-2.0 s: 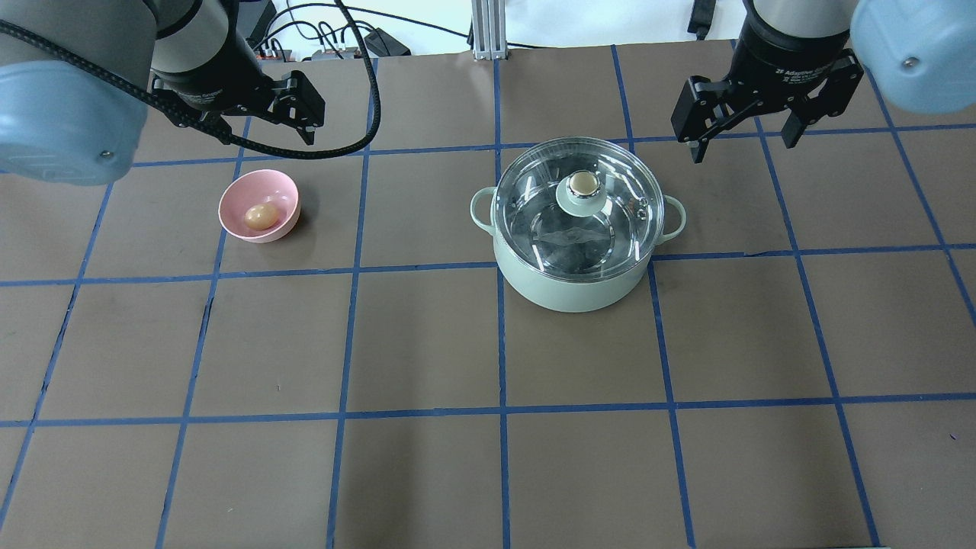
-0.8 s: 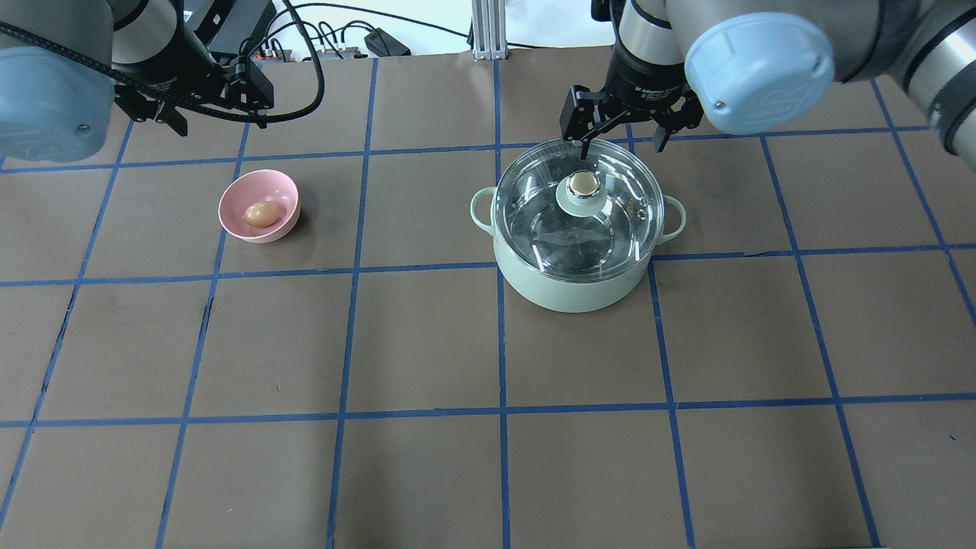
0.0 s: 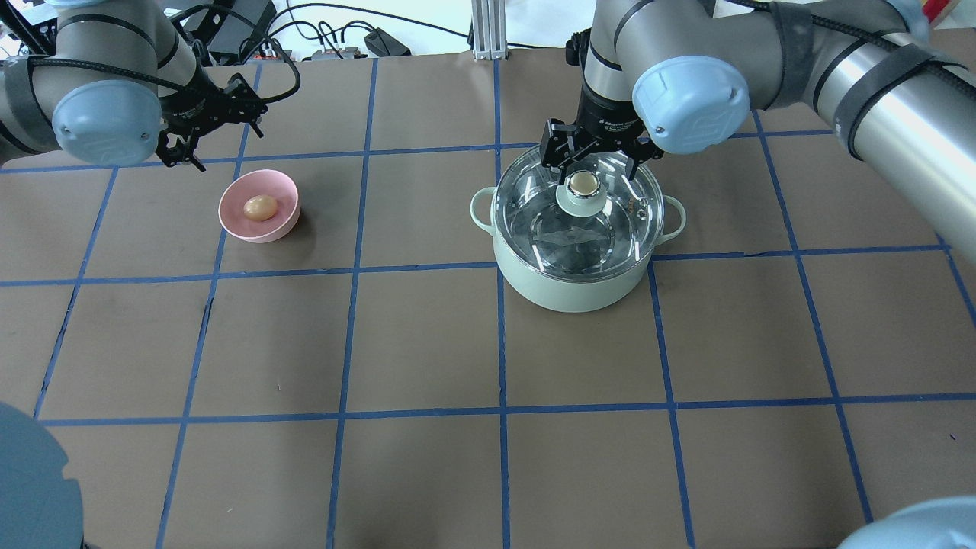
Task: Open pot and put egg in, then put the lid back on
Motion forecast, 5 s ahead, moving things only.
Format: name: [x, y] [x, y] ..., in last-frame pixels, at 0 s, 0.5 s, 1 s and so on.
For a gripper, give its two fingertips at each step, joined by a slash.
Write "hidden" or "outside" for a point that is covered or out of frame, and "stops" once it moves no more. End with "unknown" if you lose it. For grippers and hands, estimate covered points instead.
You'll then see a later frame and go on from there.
glass pot lid: [580, 209] [580, 209] [580, 209] [580, 209] [579, 209] [581, 204] [609, 185] [673, 162] [736, 152] [799, 155] [813, 157]
brown egg: [261, 207] [261, 207] [261, 207] [261, 207] [261, 208] [263, 210] [264, 214] [267, 208] [271, 189] [276, 156] [361, 164]
robot's left gripper: [203, 164]/[256, 133] [215, 190]/[263, 157] [222, 211]/[258, 171] [238, 224]/[264, 183] [247, 230]/[272, 189] [252, 237]/[276, 197] [256, 236]/[277, 203] [265, 226]/[277, 207] [247, 208]/[261, 188] [248, 172]/[271, 154] [356, 145]/[385, 133]
robot's right gripper: [567, 185]/[630, 181] [564, 191]/[626, 188] [559, 193]/[618, 190] [561, 193]/[615, 190] [566, 195]/[603, 194] [566, 189]/[599, 188] [593, 162]/[630, 160] [660, 137]/[698, 132] [747, 125]/[786, 120] [805, 134]/[843, 128] [805, 138]/[842, 131]

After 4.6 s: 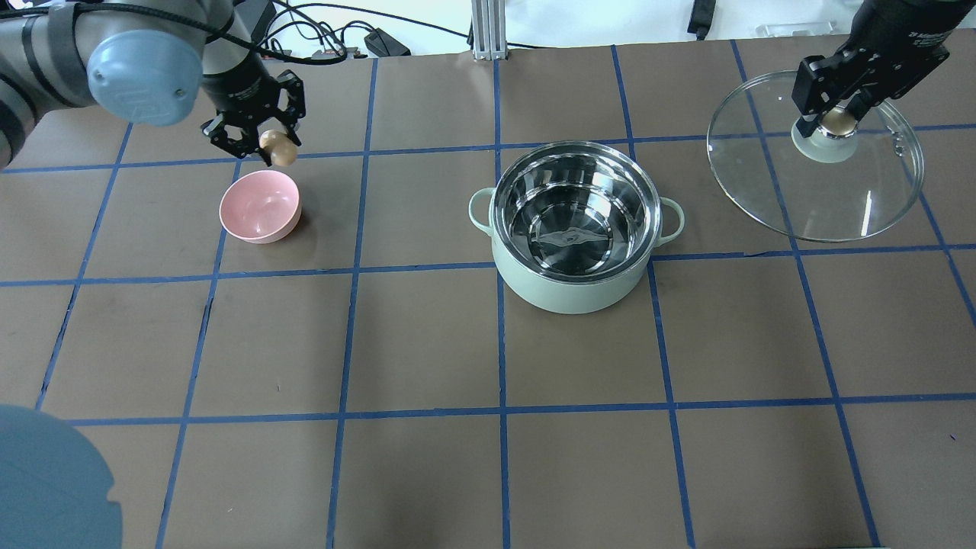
glass pot lid: [814, 156] [813, 157] [811, 159] [808, 161] [805, 162] [803, 162] [802, 163] [788, 161] [713, 165] [609, 189] [575, 205]
brown egg: [278, 148] [389, 169] [501, 191] [567, 213] [582, 232] [581, 239] [588, 244] [609, 247] stops
robot's left gripper: [267, 162]/[291, 145] [393, 147]/[424, 136] [515, 182]/[546, 178] [559, 221]/[589, 220] [570, 234]/[599, 233] [569, 238]/[598, 237] [557, 232]/[608, 230] [515, 185]/[583, 181] [298, 124]/[370, 109] [194, 129]/[275, 111] [200, 131]/[281, 114]
robot's right gripper: [807, 136]/[845, 129] [804, 138]/[842, 131] [802, 141]/[840, 135] [801, 142]/[838, 135] [797, 144]/[834, 137] [796, 143]/[833, 137] [796, 145]/[832, 139] [793, 144]/[829, 137] [703, 142]/[741, 138] [585, 171]/[621, 168] [560, 191]/[594, 187]

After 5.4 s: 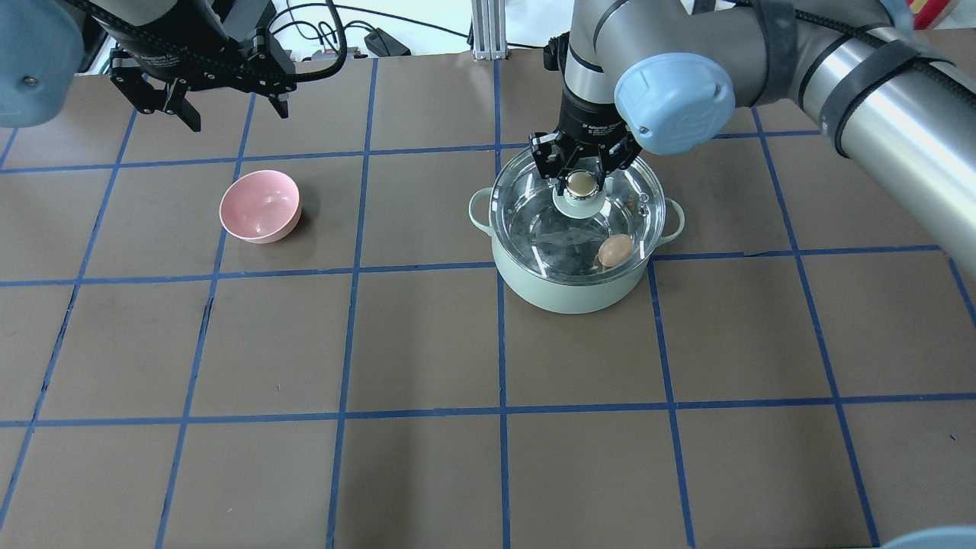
robot's right gripper: [565, 197]/[598, 193] [571, 191]/[604, 188] [566, 199]/[598, 197] [568, 198]/[600, 196] [565, 193]/[597, 190] [566, 192]/[598, 190] [566, 196]/[598, 194] [566, 200]/[598, 197] [563, 197]/[607, 194] [564, 181]/[629, 176] [610, 152]/[688, 141]

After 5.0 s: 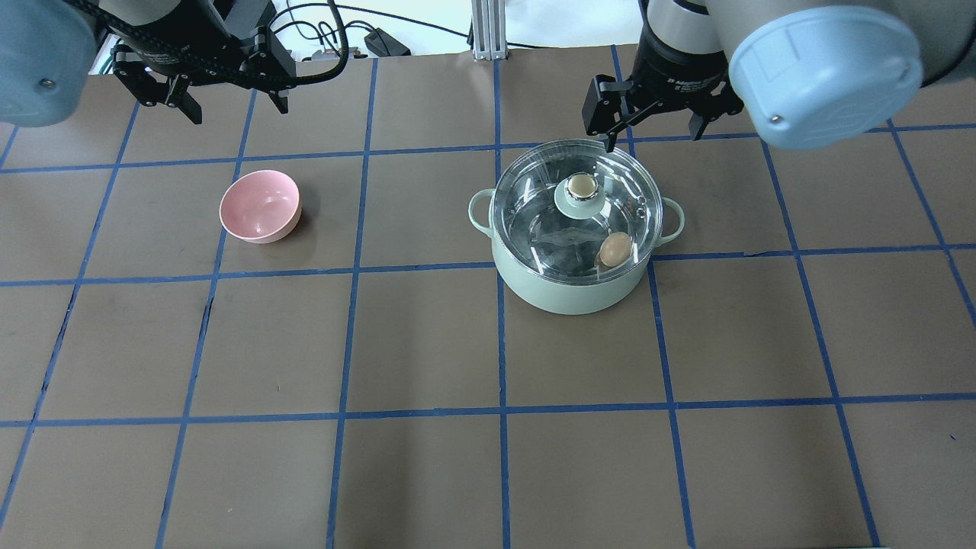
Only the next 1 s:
robot's right gripper: [610, 152]/[688, 141] [650, 147]/[731, 140] [668, 150]/[748, 144]

